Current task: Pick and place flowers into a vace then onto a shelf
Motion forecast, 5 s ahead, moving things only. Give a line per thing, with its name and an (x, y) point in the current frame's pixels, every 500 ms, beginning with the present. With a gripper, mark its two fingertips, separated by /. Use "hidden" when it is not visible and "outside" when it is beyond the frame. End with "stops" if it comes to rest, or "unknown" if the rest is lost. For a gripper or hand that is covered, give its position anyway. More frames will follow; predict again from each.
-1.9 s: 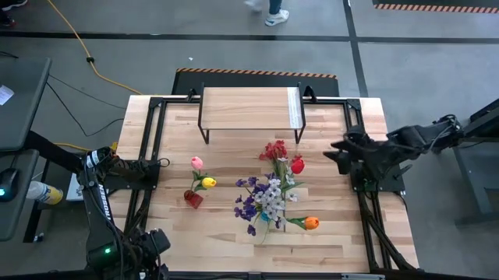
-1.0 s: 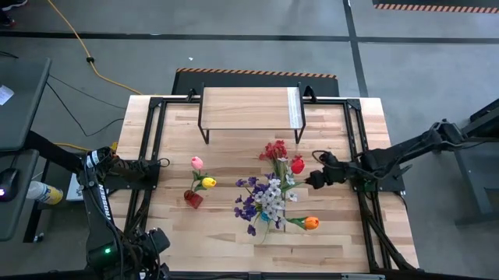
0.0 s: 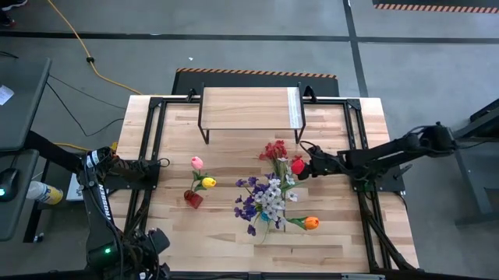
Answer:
red flower bunch with long stem: (278, 173) (278, 173) (278, 173) (285, 176) (301, 175) (313, 169) (319, 166) (321, 176) (322, 185) stops
robot's right gripper: (290, 170)/(297, 169) (280, 174)/(289, 170) (284, 173)/(291, 170) (292, 172)/(293, 171) (308, 169)/(309, 169) (318, 164)/(318, 164) (326, 162)/(326, 162) (327, 174)/(327, 174) (327, 182)/(327, 182) (326, 186)/(331, 185) (325, 193)/(334, 187)

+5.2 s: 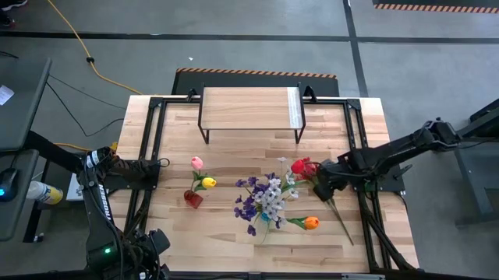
red flower bunch with long stem: (322, 187) (321, 189) (321, 189) (320, 188) (316, 184) (312, 181) (311, 169) (335, 128) (377, 76) (354, 92) (332, 108)
robot's left gripper: (156, 252)/(168, 271) (156, 252)/(168, 271) (156, 252)/(168, 271) (156, 252)/(168, 271) (156, 252)/(168, 271) (156, 252)/(168, 271) (156, 252)/(168, 271) (158, 252)/(169, 271) (165, 251)/(177, 270) (170, 249)/(181, 268) (184, 231)/(189, 255)
robot's right gripper: (322, 195)/(331, 189) (319, 201)/(328, 195) (318, 201)/(327, 197) (322, 198)/(326, 197) (312, 193)/(312, 193) (308, 193)/(308, 193) (311, 180)/(311, 180) (327, 141)/(327, 141) (356, 99)/(356, 99) (345, 84)/(345, 84) (316, 105)/(316, 105)

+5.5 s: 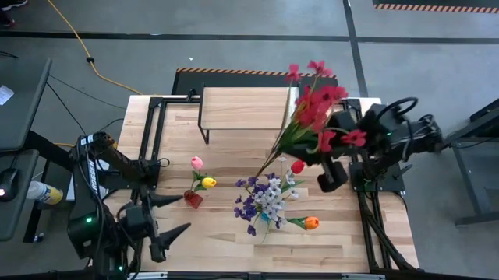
red flower bunch with long stem: (309, 124) (283, 143) (268, 151) (250, 157) (245, 157) (233, 157) (232, 157) (230, 156) (222, 162) (190, 170) (146, 198)
robot's left gripper: (184, 198)/(191, 225) (187, 188)/(197, 214) (203, 176)/(217, 198) (226, 172)/(239, 198) (225, 169)/(238, 195) (220, 171)/(231, 198) (235, 163)/(246, 189) (238, 174)/(239, 176) (238, 174)/(238, 175) (221, 177)/(222, 178) (185, 200)/(185, 201)
robot's right gripper: (282, 145)/(282, 145) (261, 171)/(261, 171) (254, 178)/(254, 178) (240, 187)/(240, 187) (239, 183)/(239, 183) (234, 177)/(234, 177) (231, 178)/(231, 178) (231, 177)/(231, 177) (233, 182)/(231, 178) (246, 186)/(237, 170) (244, 183)/(235, 164)

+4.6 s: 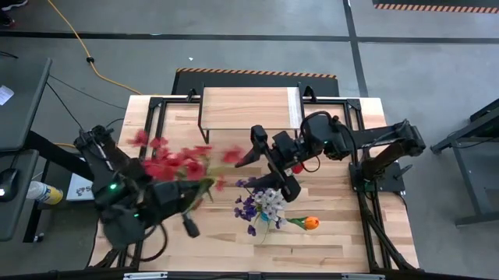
red flower bunch with long stem: (184, 171) (136, 205) (156, 218) (161, 215) (172, 201) (172, 196) (175, 191) (179, 185) (182, 185) (186, 185) (188, 185)
yellow tulip: (205, 184) (205, 184) (205, 184) (205, 184) (205, 184) (205, 184) (204, 186) (203, 189) (203, 192) (203, 195) (203, 198)
robot's left gripper: (214, 179)/(215, 180) (182, 206)/(182, 207) (188, 210)/(189, 211) (188, 201)/(189, 202) (189, 195)/(190, 196) (190, 193)/(190, 193) (190, 189)/(190, 190) (189, 190)/(191, 193) (190, 191)/(192, 194) (186, 187)/(193, 198) (177, 192)/(188, 206)
robot's right gripper: (246, 185)/(236, 167) (244, 182)/(235, 163) (243, 180)/(235, 162) (243, 182)/(235, 166) (253, 177)/(244, 160) (263, 172)/(254, 155) (260, 169)/(252, 152) (260, 170)/(252, 152) (261, 176)/(253, 159) (264, 185)/(255, 168) (264, 186)/(255, 169)

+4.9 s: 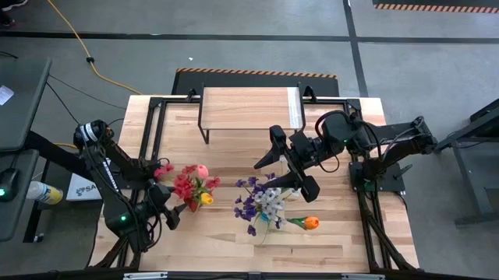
red flower bunch with long stem: (188, 185) (188, 185) (188, 185) (188, 185) (186, 175) (186, 175) (192, 173) (189, 173) (187, 173) (182, 163) (182, 148)
small red vase: (191, 203) (191, 203) (191, 203) (191, 203) (193, 198) (192, 198) (193, 196) (195, 196) (196, 197) (198, 186) (202, 173)
pink tulip: (200, 179) (200, 179) (200, 179) (200, 179) (195, 166) (195, 166) (199, 166) (197, 165) (196, 165) (190, 151) (188, 133)
yellow tulip: (203, 198) (203, 198) (203, 198) (203, 198) (205, 183) (205, 183) (207, 183) (206, 183) (205, 183) (204, 172) (206, 157)
robot's left gripper: (178, 189)/(189, 204) (178, 200)/(188, 214) (179, 196)/(191, 210) (180, 192)/(193, 206) (185, 184)/(198, 195) (186, 182)/(199, 193) (192, 179)/(204, 188) (198, 182)/(205, 188) (199, 184)/(204, 188) (195, 177)/(201, 181) (202, 155)/(209, 159)
robot's right gripper: (264, 186)/(255, 169) (265, 188)/(256, 172) (265, 190)/(256, 173) (265, 189)/(256, 173) (265, 189)/(256, 173) (262, 185)/(255, 169) (262, 185)/(255, 170) (262, 185)/(255, 170) (262, 185)/(255, 170) (262, 185)/(255, 170) (261, 176)/(255, 160)

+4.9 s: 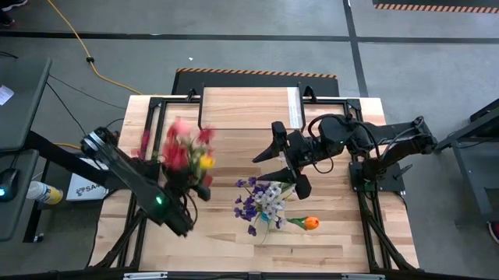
red flower bunch with long stem: (179, 155) (196, 121) (214, 87) (232, 53) (230, 55) (228, 58) stops
small red vase: (200, 178) (209, 151) (219, 124) (228, 97) (226, 100) (224, 102) stops
pink tulip: (185, 139) (199, 107) (213, 75) (228, 44) (226, 47) (224, 50) stops
yellow tulip: (203, 164) (218, 129) (232, 95) (246, 60) (243, 62) (241, 64) stops
robot's left gripper: (201, 164)/(208, 168) (205, 123)/(213, 125) (224, 88)/(232, 89) (225, 84)/(233, 85) (221, 92)/(229, 92) (218, 94)/(227, 94) (216, 96)/(229, 97) (214, 96)/(230, 97) (213, 96)/(231, 96) (214, 96)/(233, 98) (216, 100)/(235, 103)
robot's right gripper: (259, 178)/(253, 163) (287, 155)/(281, 138) (314, 135)/(310, 117) (317, 125)/(317, 108) stops

